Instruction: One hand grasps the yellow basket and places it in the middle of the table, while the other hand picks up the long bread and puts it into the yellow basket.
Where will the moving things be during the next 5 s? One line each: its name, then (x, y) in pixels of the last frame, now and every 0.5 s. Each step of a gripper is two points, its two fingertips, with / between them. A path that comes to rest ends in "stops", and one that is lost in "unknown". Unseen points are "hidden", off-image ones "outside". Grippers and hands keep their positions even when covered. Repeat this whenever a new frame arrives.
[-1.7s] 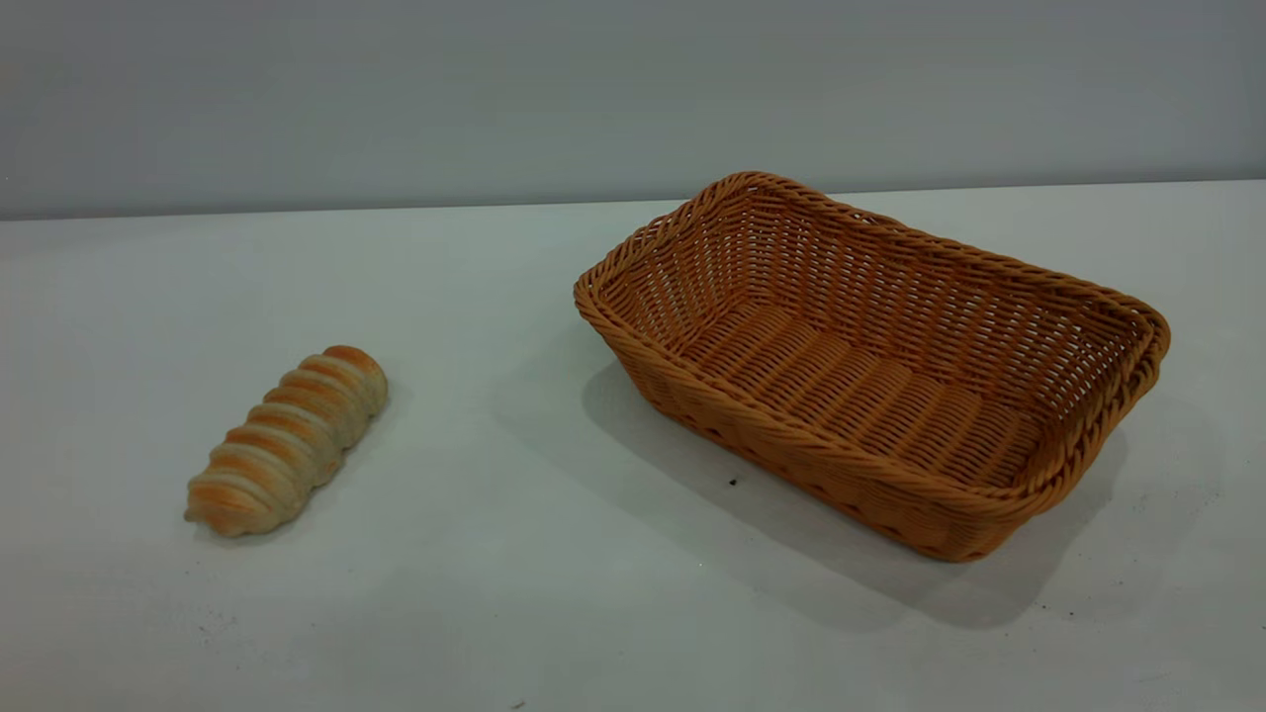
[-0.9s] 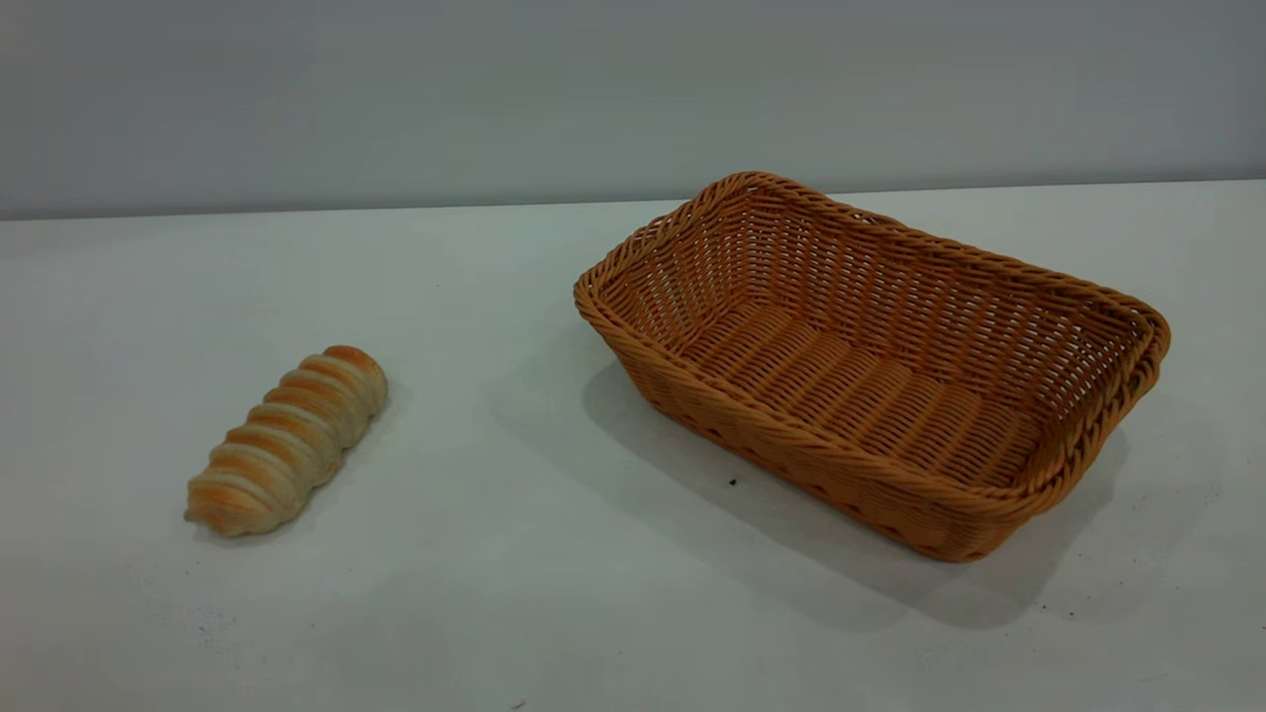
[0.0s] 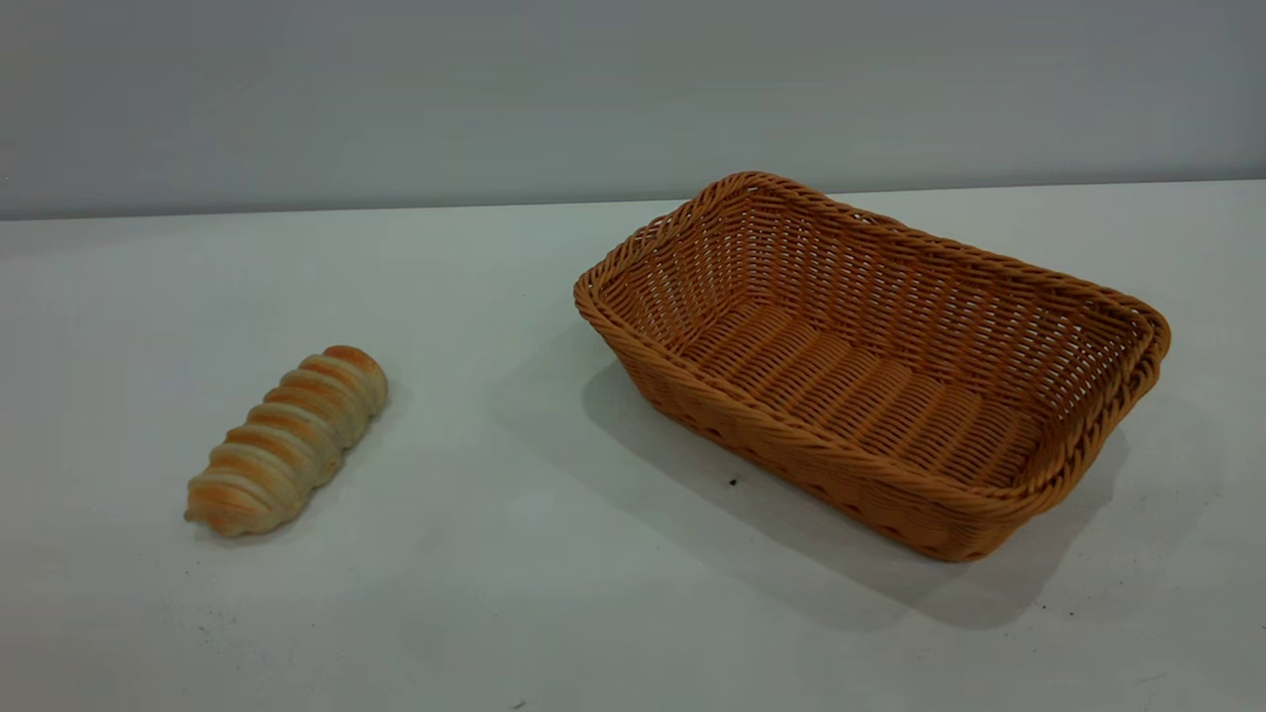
yellow-brown wicker basket: (870, 368) (870, 368) (870, 368) (870, 368) (870, 368) (870, 368) (870, 368) (843, 380) (794, 359) (709, 314) (625, 338)
robot's left gripper: outside outside outside outside outside outside stops
robot's right gripper: outside outside outside (1198, 192)/outside (1129, 332)/(1228, 361) (1105, 399)/(1202, 434) (1034, 388)/(1117, 427) (1007, 459)/(1062, 488) (1001, 431)/(1007, 434) (927, 344)/(933, 346) (855, 437)/(861, 440)

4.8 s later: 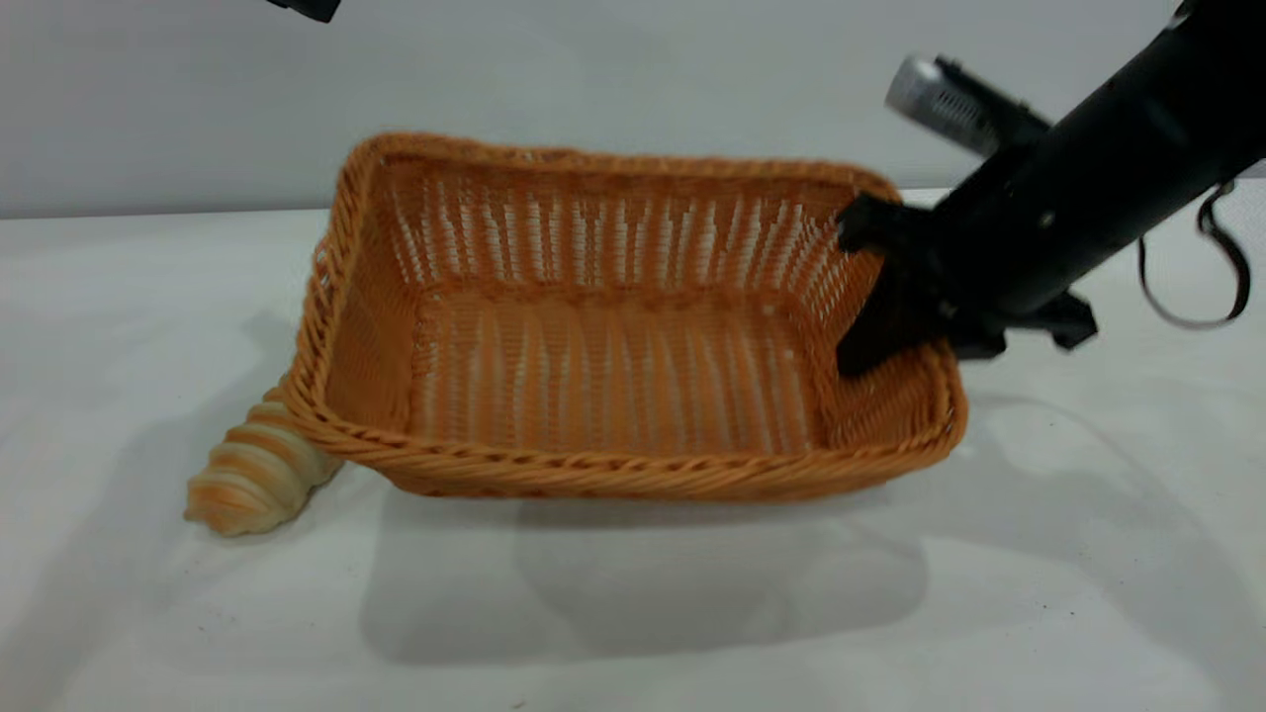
yellow-brown wicker basket: (625, 322) (624, 354) (624, 386) (623, 418) stops
robot's left gripper: outside/(338, 5) outside/(341, 4) outside/(341, 3) outside/(342, 4) outside/(342, 9) outside/(342, 10) (309, 16)/(348, 32) (300, 139)/(338, 147) (319, 213)/(355, 214) (307, 322)/(340, 319) (300, 375)/(334, 372)
robot's right gripper: (851, 363)/(857, 366) (841, 449)/(847, 451) (847, 452)/(855, 455) (821, 440)/(879, 456) (803, 420)/(871, 438) (980, 222)/(1047, 249) outside outside outside outside outside

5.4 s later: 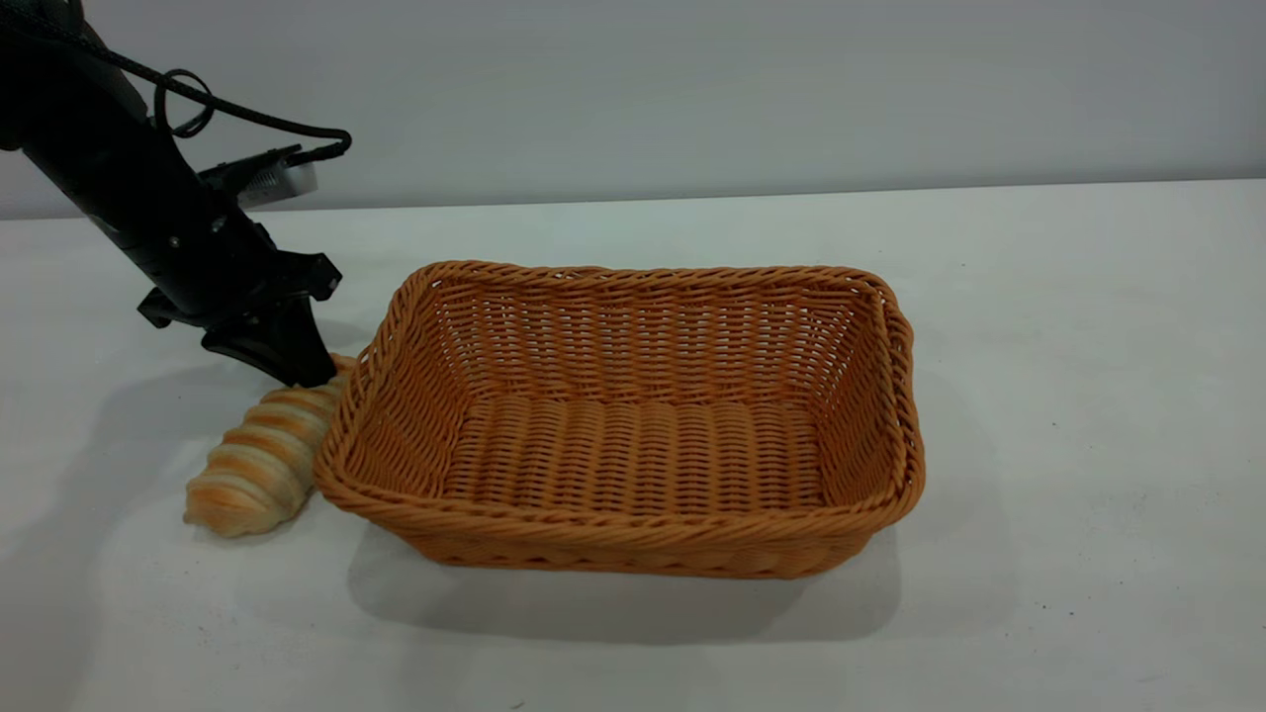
long ridged bread: (287, 443) (251, 336) (325, 199) (558, 245) (706, 369) (750, 415) (766, 429) stops
robot's left gripper: (315, 387)/(319, 387) (273, 317)/(276, 317) (327, 90)/(329, 89) (630, 123)/(632, 123) (664, 200)/(701, 212) (641, 26)/(691, 38) outside outside outside outside outside

